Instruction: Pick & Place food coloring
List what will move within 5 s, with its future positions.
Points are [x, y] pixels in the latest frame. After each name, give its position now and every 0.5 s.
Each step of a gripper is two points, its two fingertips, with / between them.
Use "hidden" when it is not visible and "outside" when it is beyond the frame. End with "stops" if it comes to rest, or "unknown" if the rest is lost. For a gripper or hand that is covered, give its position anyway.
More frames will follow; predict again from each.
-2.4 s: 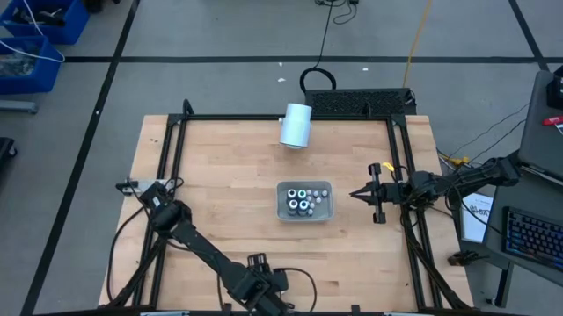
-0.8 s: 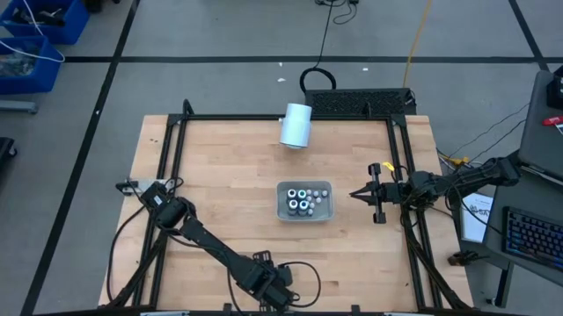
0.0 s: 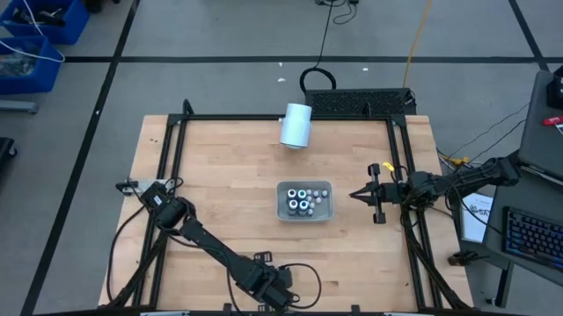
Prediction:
robot's left gripper: [272, 280]/[273, 291] [272, 282]/[272, 289] [271, 283]/[271, 290] [270, 284]/[270, 288] [271, 264]/[271, 268] [315, 212]/[316, 216] [330, 187]/[330, 190] [324, 184]/[324, 187] [322, 190]/[322, 193] stops

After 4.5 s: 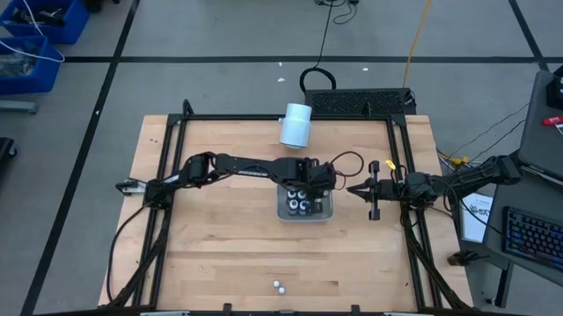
robot's left gripper: [322, 188]/[322, 191] [320, 189]/[320, 192] [321, 189]/[321, 194] [323, 189]/[323, 194] [322, 187]/[321, 197] [319, 184]/[318, 195] [249, 206]/[249, 207] [226, 205]/[226, 206] [225, 196]/[225, 196] [224, 188]/[224, 188] [223, 188]/[223, 188]

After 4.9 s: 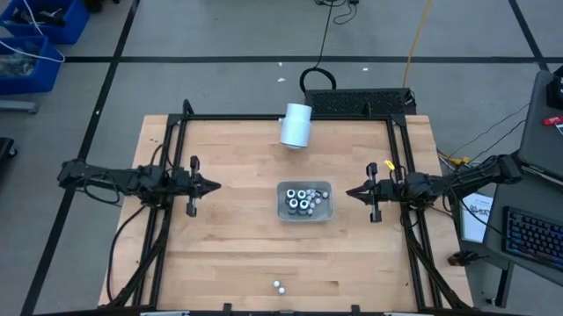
robot's left gripper: [223, 186]/[223, 186] [223, 182]/[223, 183] [222, 178]/[223, 180] [226, 182]/[226, 184] [224, 176]/[224, 178] stops
robot's right gripper: [346, 194]/[346, 194] [347, 201]/[347, 201] [329, 224]/[329, 224] [300, 270]/[300, 270] [283, 291]/[283, 291] [275, 293]/[275, 293] [276, 299]/[273, 294] [280, 300]/[275, 291] [282, 297]/[277, 289] stops

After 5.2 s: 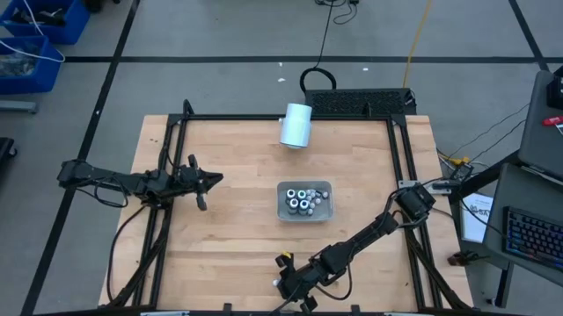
small white-capped food coloring bottle: hidden hidden hidden [306, 251] [311, 230] [318, 202] [315, 197] [312, 200] [309, 202] [312, 202] [316, 200]
robot's right gripper: [281, 295]/[278, 287] [280, 296]/[277, 288] [280, 293]/[278, 290] [295, 270]/[294, 267] [315, 209]/[315, 206] [321, 195]/[322, 193] [319, 197]/[319, 194] [317, 203]/[317, 200] stops

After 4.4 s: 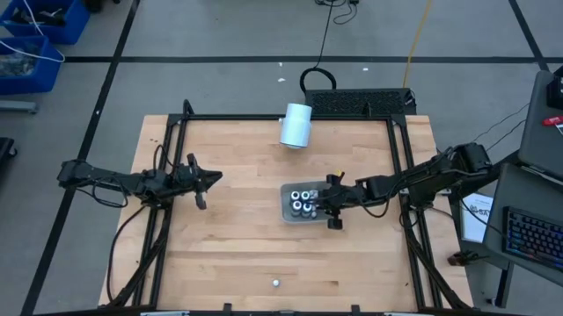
small white-capped food coloring bottle: [311, 203] [316, 200] [320, 198] stops
robot's left gripper: [223, 173]/[224, 175] [223, 173]/[224, 175] [223, 173]/[224, 175] [223, 173]/[224, 175] [223, 173]/[224, 175] [224, 175]/[224, 177] [256, 200]/[256, 202] [287, 258]/[286, 262] [282, 279]/[280, 294] [281, 274]/[279, 290] [278, 277]/[277, 288]
robot's right gripper: [315, 206]/[315, 203] [316, 207]/[316, 202] [319, 205]/[319, 200] [335, 199]/[335, 198] [347, 204]/[347, 204] [354, 199]/[354, 199] stops

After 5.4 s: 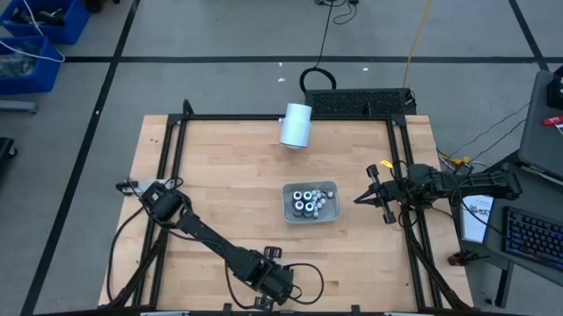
robot's left gripper: [279, 278]/[278, 284] [296, 261]/[296, 264] [328, 212]/[327, 216] [330, 202]/[329, 205] [328, 190]/[328, 193] [327, 191]/[327, 195] [327, 189]/[327, 195] [334, 187]/[334, 195] [325, 198]/[325, 203] [280, 193]/[280, 194] [238, 194]/[238, 194]
robot's right gripper: [355, 200]/[355, 200] [353, 195]/[353, 195] [351, 187]/[351, 187] [352, 186]/[352, 186] [352, 186]/[352, 186] [352, 186]/[352, 186] [352, 186]/[352, 186] [352, 186]/[352, 186] [352, 186]/[352, 186] [356, 189]/[356, 189] [359, 185]/[359, 185]

